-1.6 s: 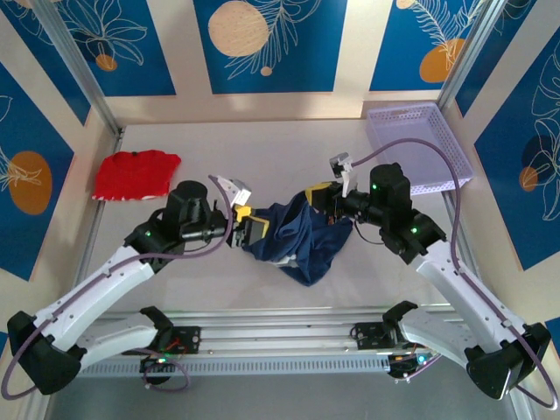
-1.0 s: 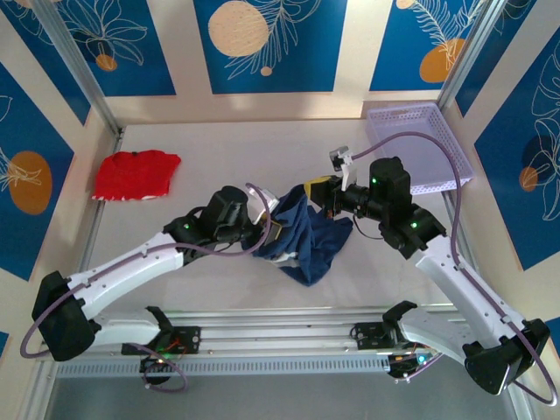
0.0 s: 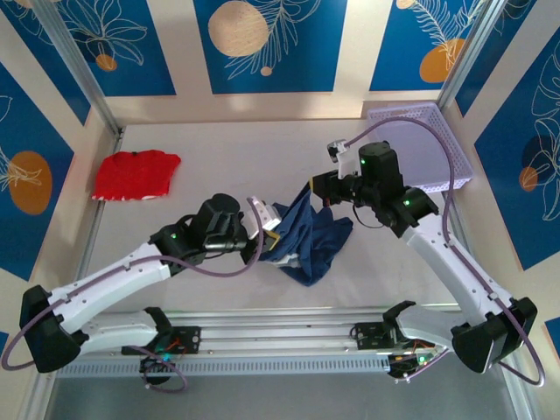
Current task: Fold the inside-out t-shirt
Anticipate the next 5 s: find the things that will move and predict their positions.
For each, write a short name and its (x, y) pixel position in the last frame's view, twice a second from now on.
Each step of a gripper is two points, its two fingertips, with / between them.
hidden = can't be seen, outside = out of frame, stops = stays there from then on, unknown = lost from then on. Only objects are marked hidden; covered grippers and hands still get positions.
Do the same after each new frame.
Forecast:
navy blue t-shirt: (304, 234) (300, 239) (296, 244) (293, 214) (289, 176) (289, 184) (290, 209) stops
robot's left gripper: (278, 237)/(278, 237) (293, 275)/(296, 281) (254, 222)/(273, 234) (244, 232)/(263, 230) (260, 187)/(260, 187) (236, 209)/(250, 214) (243, 235)/(263, 239) (223, 244)/(245, 245) (230, 241)/(251, 244) (250, 235)/(270, 241) (260, 216)/(260, 216)
robot's right gripper: (312, 180)/(312, 180) (332, 240)/(333, 240) (318, 217)/(331, 218) (311, 208)/(325, 209) (313, 160)/(314, 160) (331, 201)/(346, 201) (304, 214)/(319, 213) (262, 224)/(274, 221) (285, 182)/(285, 182) (297, 179)/(297, 179) (309, 191)/(320, 191)

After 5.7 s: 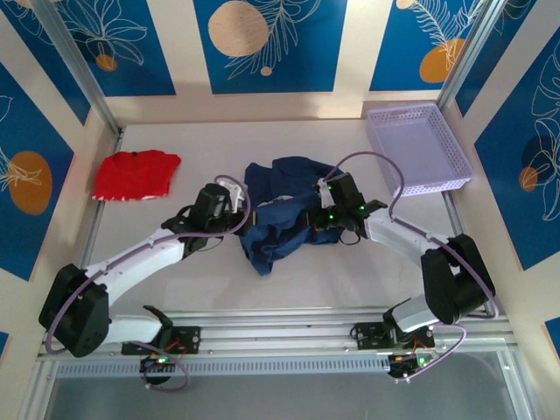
robot's left gripper: (252, 216)/(252, 216) (235, 216)/(251, 221) (277, 237)/(284, 241) (277, 214)/(288, 218) (290, 211)/(290, 211) (263, 199)/(263, 199) (267, 205)/(267, 205) (267, 204)/(267, 204) (267, 204)/(267, 204) (252, 197)/(252, 197) (246, 219)/(257, 223)
robot's right gripper: (310, 218)/(310, 218) (299, 215)/(299, 215) (300, 212)/(300, 212) (301, 213)/(301, 213) (308, 211)/(308, 211) (314, 193)/(315, 192) (322, 200)/(334, 197) (283, 223)/(294, 214) (280, 219)/(291, 212) (286, 213)/(287, 213) (288, 208)/(288, 208)

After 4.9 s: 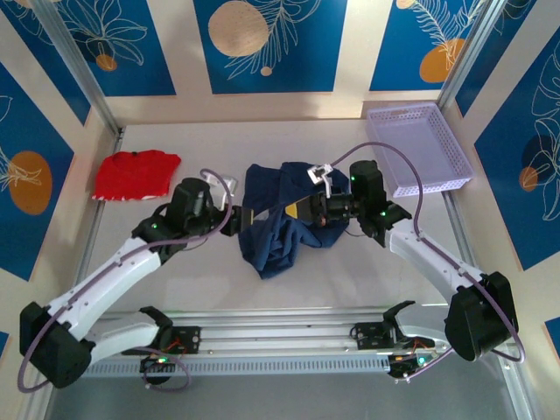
robot's left gripper: (241, 210)/(252, 214) (268, 243)/(278, 248) (277, 214)/(278, 214) (271, 207)/(271, 207) (272, 212)/(272, 212) (255, 202)/(256, 203) (249, 207)/(249, 207) (232, 208)/(244, 211) (258, 220)/(263, 225) (268, 214)/(275, 220) (269, 212)/(269, 212)
robot's right gripper: (287, 209)/(287, 209) (288, 204)/(288, 204) (293, 206)/(293, 206) (306, 213)/(319, 207) (286, 235)/(296, 223) (285, 216)/(285, 216) (277, 217)/(278, 216) (275, 213)/(275, 212) (275, 212)/(275, 212) (276, 211)/(277, 211) (285, 208)/(285, 208)

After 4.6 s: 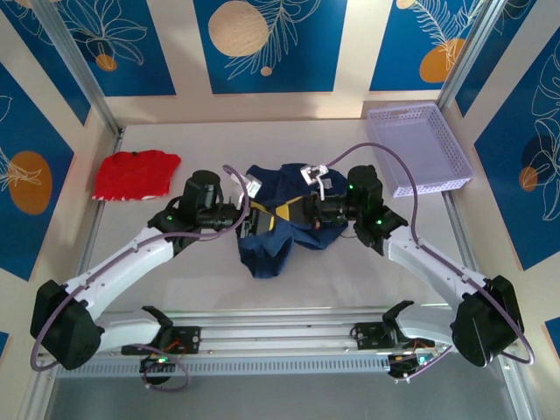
robot's left gripper: (270, 214)/(276, 218) (267, 212)/(267, 212) (262, 206)/(262, 206) (263, 206)/(263, 206) (260, 212)/(267, 214) (276, 212)/(276, 212) (262, 211)/(262, 211) (272, 212)/(281, 219) (298, 215)/(298, 215) (274, 199)/(274, 199) (270, 204)/(270, 204)
robot's right gripper: (277, 211)/(277, 211) (284, 206)/(285, 206) (288, 214)/(301, 205) (268, 219)/(269, 218) (285, 216)/(285, 216) (285, 222)/(285, 222) (301, 224)/(304, 222) (297, 228)/(297, 228) (297, 227)/(298, 227) (307, 223)/(307, 223) (303, 225)/(314, 216)

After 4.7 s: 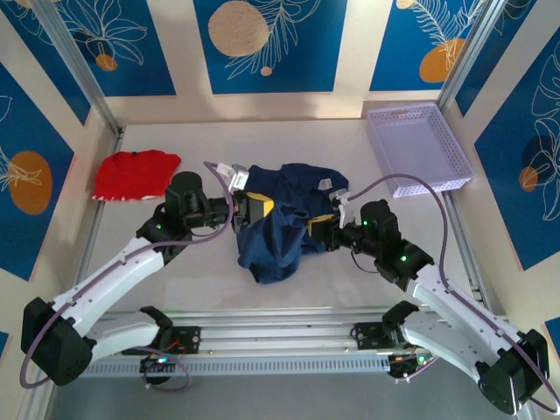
robot's left gripper: (271, 202)/(271, 202) (270, 205)/(270, 205) (270, 205)/(270, 205) (253, 208)/(253, 208) (270, 229)/(279, 240) (267, 208)/(272, 212) (260, 201)/(272, 208) (265, 221)/(266, 222) (276, 209)/(285, 216) (277, 210)/(277, 210) (273, 225)/(273, 225)
robot's right gripper: (309, 223)/(312, 221) (300, 217)/(312, 207) (298, 219)/(301, 216) (308, 215)/(308, 215) (299, 214)/(299, 214) (298, 218)/(298, 218) (292, 212)/(292, 212) (288, 210)/(289, 210) (289, 209)/(289, 209) (302, 208)/(302, 207) (304, 198)/(308, 196)

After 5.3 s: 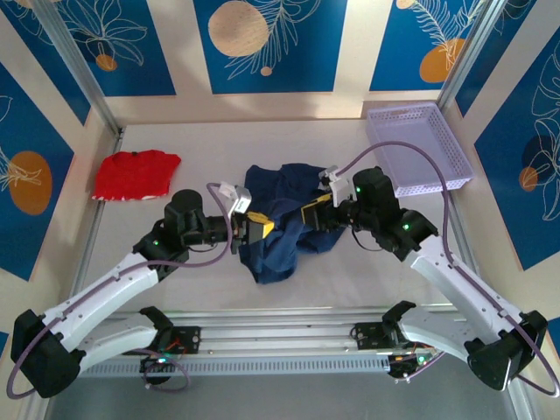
robot's left gripper: (272, 223)/(272, 223) (271, 226)/(271, 226) (271, 226)/(271, 226) (260, 218)/(262, 220) (257, 220)/(263, 226) (264, 218)/(268, 222) (263, 220)/(263, 220) (250, 212)/(250, 212) (239, 208)/(246, 211) (239, 213)/(255, 219) (243, 211)/(247, 212)
robot's right gripper: (302, 210)/(312, 203) (292, 214)/(302, 202) (287, 210)/(292, 203) (283, 210)/(284, 210) (278, 211)/(279, 211) (277, 212)/(277, 212) (283, 210)/(283, 210) (288, 209)/(288, 209) (274, 205)/(275, 205) (269, 203)/(269, 203) (273, 201)/(274, 200)

